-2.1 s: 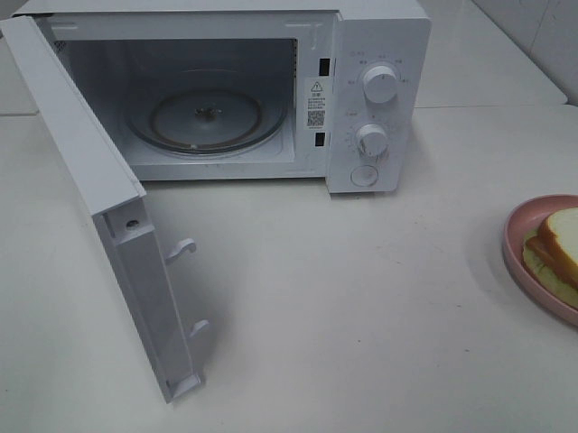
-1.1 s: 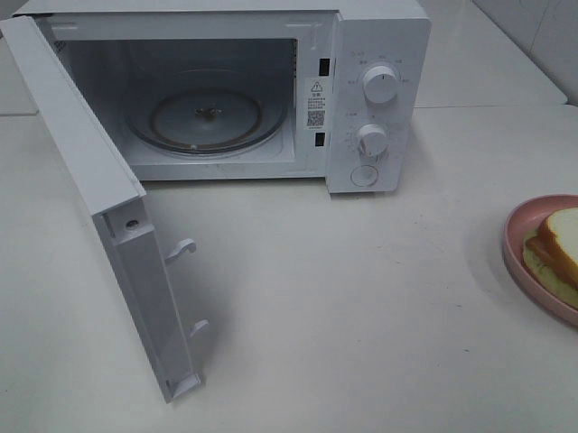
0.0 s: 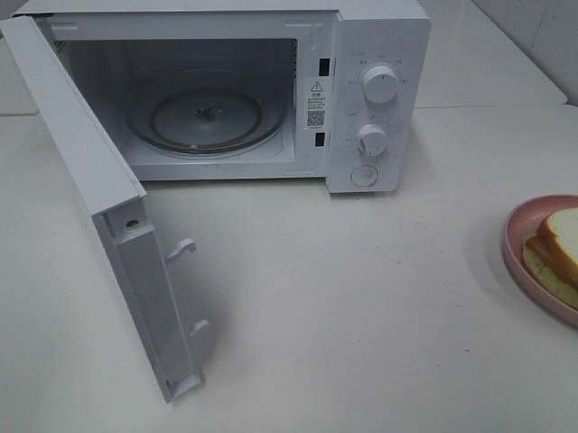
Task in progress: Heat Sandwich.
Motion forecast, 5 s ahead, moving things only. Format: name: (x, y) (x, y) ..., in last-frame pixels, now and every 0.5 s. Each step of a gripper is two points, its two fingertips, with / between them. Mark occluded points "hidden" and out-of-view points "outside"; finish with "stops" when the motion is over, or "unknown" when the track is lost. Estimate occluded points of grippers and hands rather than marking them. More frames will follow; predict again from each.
white microwave door: (98, 193) (98, 193) (98, 193) (98, 193) (98, 193) (98, 193) (128, 179) (168, 147) (179, 133) (182, 124) (185, 115)
black robot gripper: outside outside outside outside outside (36, 163)/(40, 173) (90, 153)/(93, 163) (150, 129)/(156, 135) (187, 117)/(193, 121) (218, 108)/(225, 110) (249, 99)/(256, 100)

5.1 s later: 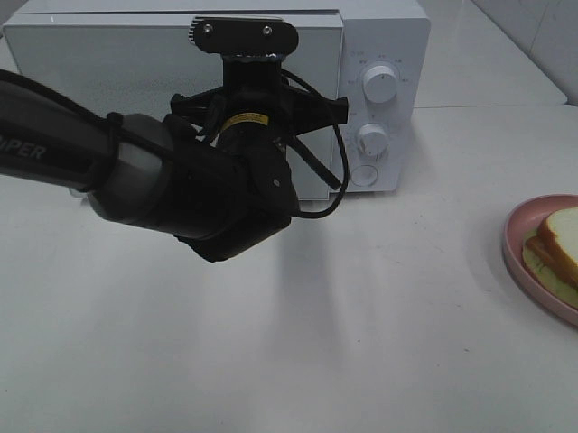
black robot gripper: (255, 97)/(263, 97) (247, 91)/(255, 91) (278, 97)/(283, 99) (435, 172)/(429, 185) (300, 228)/(291, 239) (78, 208)/(70, 220) outside outside outside outside outside

